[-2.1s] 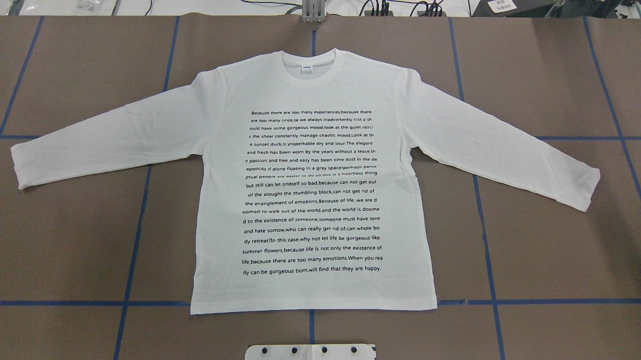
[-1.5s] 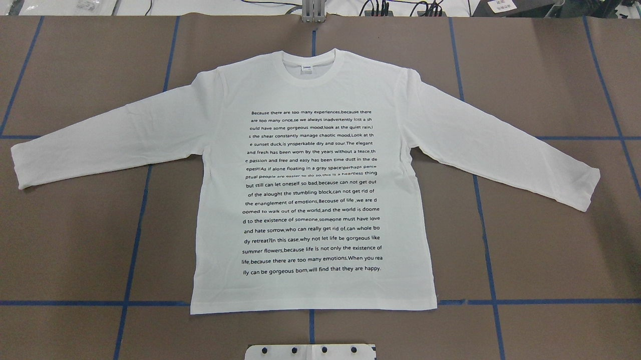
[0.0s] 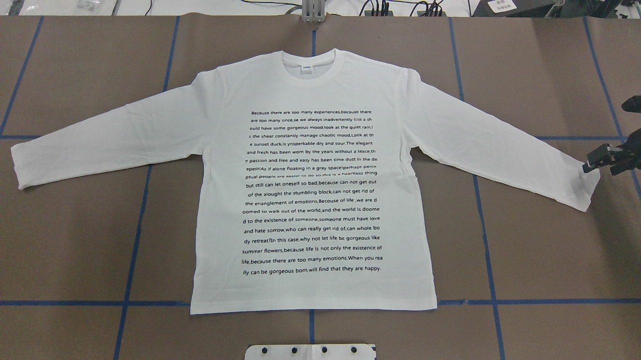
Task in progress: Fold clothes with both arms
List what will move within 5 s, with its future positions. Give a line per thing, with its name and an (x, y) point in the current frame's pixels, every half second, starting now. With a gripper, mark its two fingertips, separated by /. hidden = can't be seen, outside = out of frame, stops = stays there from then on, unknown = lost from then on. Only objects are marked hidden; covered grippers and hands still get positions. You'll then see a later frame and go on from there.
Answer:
white long-sleeve shirt with text: (309, 174) (308, 174) (308, 174) (305, 174) (296, 175) (292, 176) (290, 177) stops
robot's right gripper: (586, 170)/(613, 172) (591, 172)/(600, 173) (585, 167)/(586, 167) (540, 140)/(541, 140) (413, 105)/(414, 105) (305, 74)/(305, 75) (242, 108)/(243, 108) (226, 113)/(227, 113) (204, 103)/(219, 113) (209, 92)/(243, 119) (339, 91)/(371, 117)

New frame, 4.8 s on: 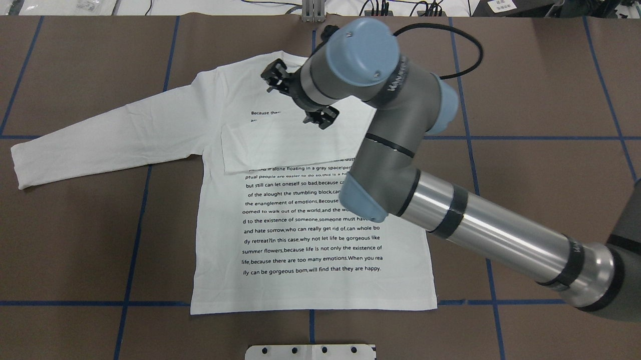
robot's left gripper: outside outside/(12, 127) outside/(13, 133) outside/(24, 147) (9, 150)/(27, 154) (18, 152)/(23, 152) (21, 151)/(22, 151) (11, 154)/(24, 156) (7, 155)/(23, 158) (12, 155)/(20, 156) (18, 153)/(18, 153)
robot's right gripper: (279, 91)/(311, 118) (430, 91)/(463, 112) (494, 98)/(528, 112) (498, 99)/(532, 113) (498, 98)/(532, 113) (498, 98)/(532, 113) (499, 98)/(533, 112) (500, 97)/(534, 112) stops

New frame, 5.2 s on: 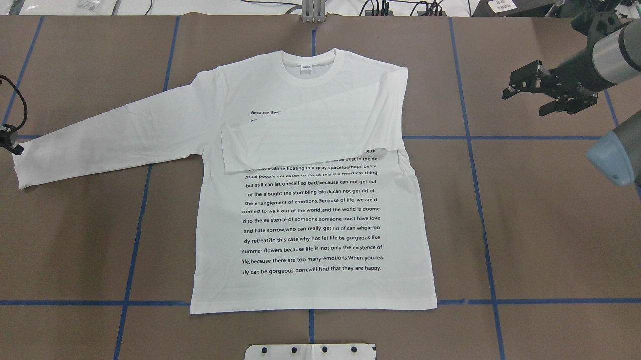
white long-sleeve shirt with text: (287, 178) (287, 178) (287, 178) (287, 178) (287, 178) (287, 178) (288, 178) (296, 179) (306, 182) (312, 187) (312, 187)
robot's left gripper: (20, 153)/(20, 153) (4, 147)/(12, 147) (5, 144)/(24, 144) (10, 152)/(28, 152) (11, 152)/(27, 153) (19, 152)/(22, 152) (38, 135)/(39, 135) (117, 109)/(118, 108) (266, 119)/(267, 119) (383, 131)/(384, 130) (398, 133)/(399, 133)
robot's right gripper: (505, 97)/(539, 112) (507, 94)/(541, 110) (509, 93)/(543, 109) (510, 93)/(544, 109) (511, 94)/(545, 110) (512, 94)/(546, 110) (514, 95)/(548, 111) (534, 97)/(569, 110) (562, 107)/(597, 117) (566, 111)/(601, 120) (565, 114)/(600, 124)

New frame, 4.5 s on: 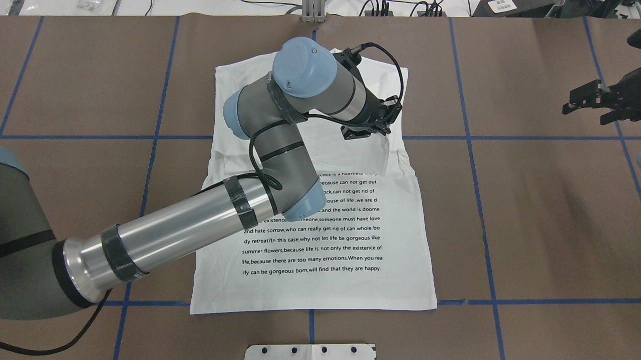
robot's left gripper: (385, 131)/(385, 131) (398, 133)/(399, 133) (389, 138)/(408, 128) (378, 142)/(399, 130) (330, 146)/(353, 138) (280, 145)/(304, 140) (217, 159)/(242, 158) (198, 167)/(224, 165) (195, 171)/(222, 170) stops
robot's right gripper: (566, 111)/(601, 120) (565, 114)/(600, 124) (564, 115)/(599, 125) (558, 114)/(591, 126) (523, 128)/(556, 146) (492, 157)/(524, 179) (462, 205)/(493, 231) (440, 260)/(470, 288) (424, 290)/(455, 317) (411, 295)/(440, 320) (416, 295)/(441, 316)

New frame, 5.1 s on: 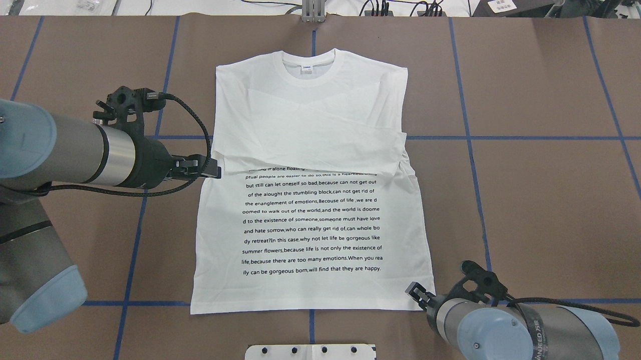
robot's left gripper: (191, 174)/(220, 173) (190, 175)/(219, 173) (189, 175)/(217, 174) (188, 176)/(217, 174) (191, 213)/(220, 208) (182, 282)/(211, 274) (180, 316)/(205, 308) (185, 318)/(206, 311) (185, 318)/(204, 312) (190, 316)/(201, 313) (197, 312)/(197, 312)
robot's right gripper: (416, 294)/(442, 316) (418, 296)/(441, 315) (420, 297)/(439, 313) (429, 303)/(430, 304) (427, 301)/(428, 301) (424, 302)/(425, 302) (425, 301)/(425, 302) (427, 299)/(427, 299) stops

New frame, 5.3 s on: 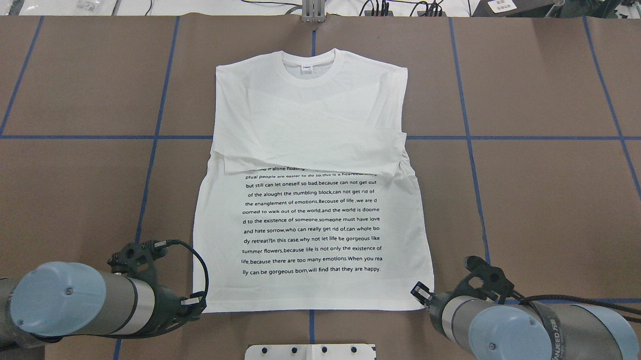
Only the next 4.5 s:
white long-sleeve shirt with text: (312, 188) (315, 204) (316, 202) (315, 171) (314, 151) (315, 138) (316, 132) stops
robot's left gripper: (196, 315)/(197, 315) (197, 326)/(197, 326) (204, 314)/(204, 314) (228, 209)/(228, 209) (222, 135)/(222, 135) (220, 101)/(220, 101) (215, 92)/(215, 92) (216, 89)/(216, 89) (207, 84)/(216, 82) (200, 82)/(213, 79)
robot's right gripper: (428, 303)/(428, 304) (439, 330)/(439, 331) (444, 300)/(445, 301) (428, 214)/(428, 214) (423, 133)/(423, 134) (415, 91)/(415, 91) (414, 78)/(415, 79) (413, 80)/(414, 81) (406, 68)/(423, 80) (412, 103)/(431, 119)

